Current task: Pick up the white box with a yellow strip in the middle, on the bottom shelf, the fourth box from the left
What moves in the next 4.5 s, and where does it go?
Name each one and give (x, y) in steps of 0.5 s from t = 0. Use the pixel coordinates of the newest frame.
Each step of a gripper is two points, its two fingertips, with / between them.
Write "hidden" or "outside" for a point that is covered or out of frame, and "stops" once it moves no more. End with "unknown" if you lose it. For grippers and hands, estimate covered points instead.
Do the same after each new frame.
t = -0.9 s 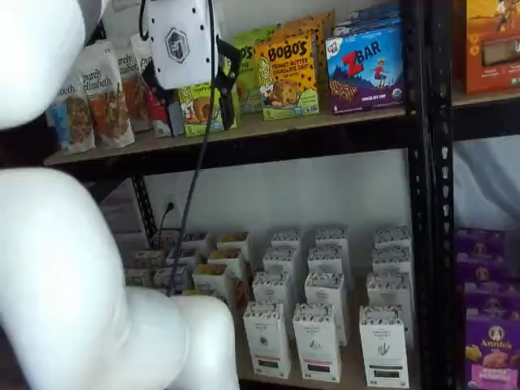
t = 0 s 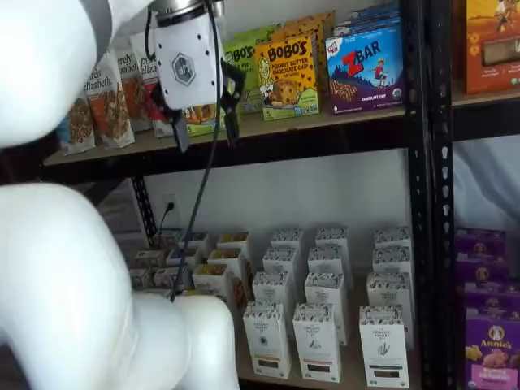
gripper: (186, 141)/(232, 136) (200, 170)/(243, 164) (208, 201)/(248, 198) (211, 225)/(249, 224) (213, 241)/(248, 241) (220, 259)/(254, 257) (227, 271)/(260, 270) (230, 279)/(262, 280) (233, 284)/(264, 285) (235, 290)/(265, 292)

